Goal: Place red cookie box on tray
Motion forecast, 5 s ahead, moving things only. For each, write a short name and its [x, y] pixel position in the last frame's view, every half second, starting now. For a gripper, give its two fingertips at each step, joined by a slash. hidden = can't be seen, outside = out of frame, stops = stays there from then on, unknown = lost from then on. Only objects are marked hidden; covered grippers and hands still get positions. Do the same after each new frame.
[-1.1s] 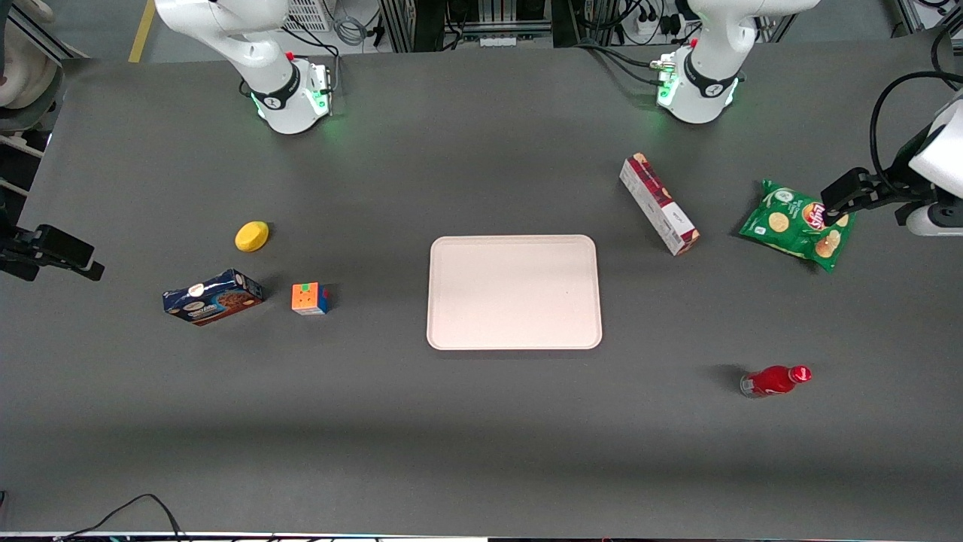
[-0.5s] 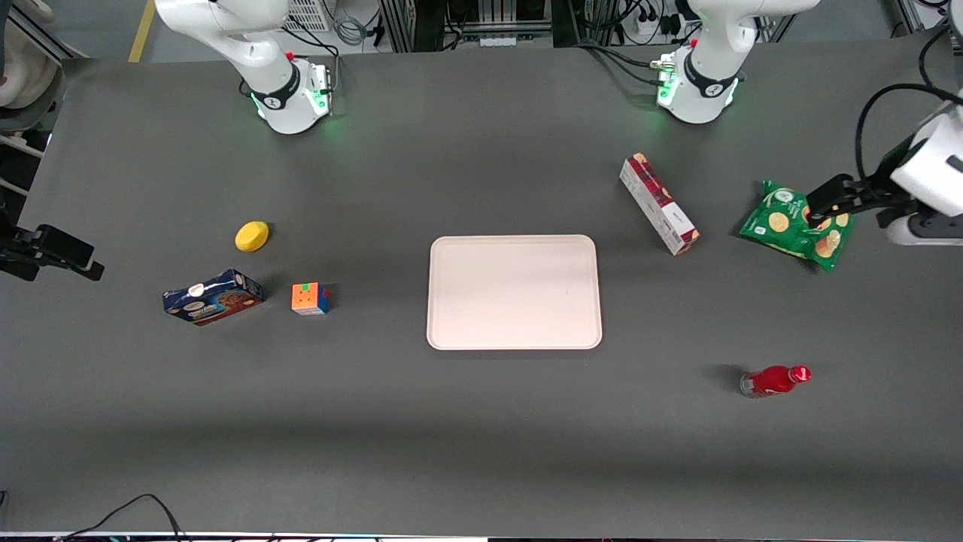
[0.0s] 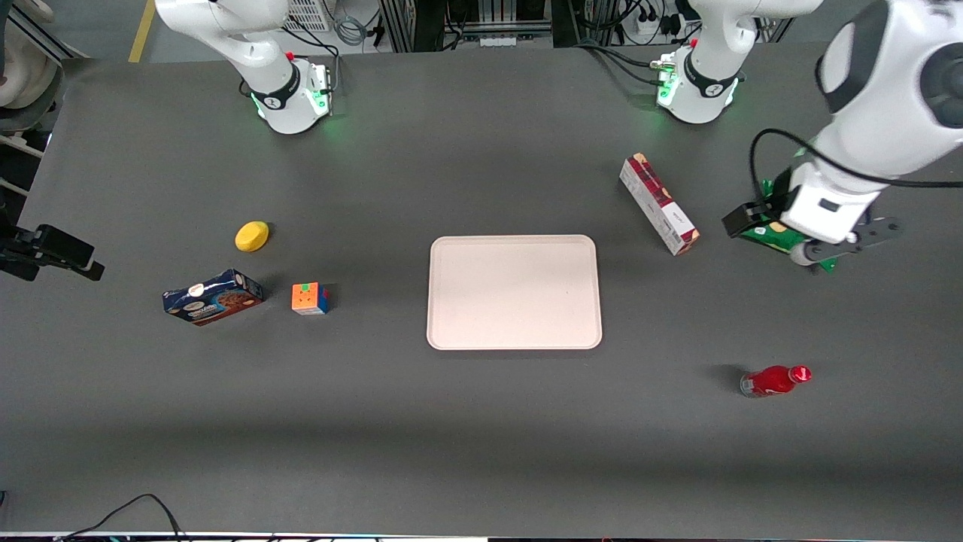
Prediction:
red cookie box: [659, 203] [659, 203] [659, 203] [659, 203] [659, 203] [656, 205] [653, 208] [648, 218] [612, 239] [560, 262] [557, 281]
gripper: [732, 231]/[783, 215] [683, 213]/[725, 194] [658, 211]/[694, 194] [645, 214]/[678, 198] [640, 218]/[670, 204] [648, 216]/[659, 210] [651, 213]/[659, 210] [651, 222]/[659, 219] [605, 248]/[614, 248] [556, 260]/[565, 261] [553, 284]/[561, 285]

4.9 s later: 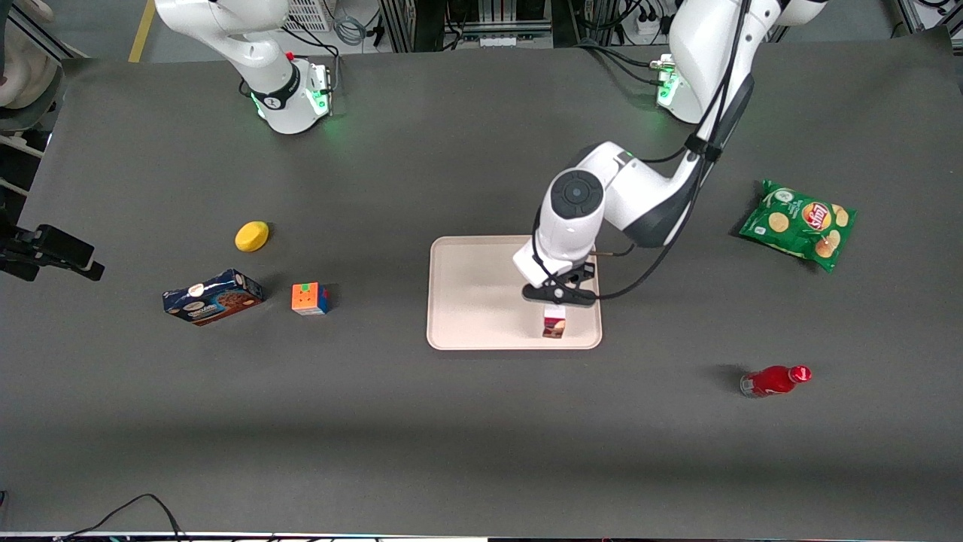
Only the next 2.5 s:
red cookie box: [555, 280] [567, 289] stops
gripper: [551, 281]/[560, 282] [561, 293]/[569, 294] [563, 295]/[579, 296] [557, 303]/[599, 303] [635, 318]/[687, 312] [766, 277]/[830, 267]

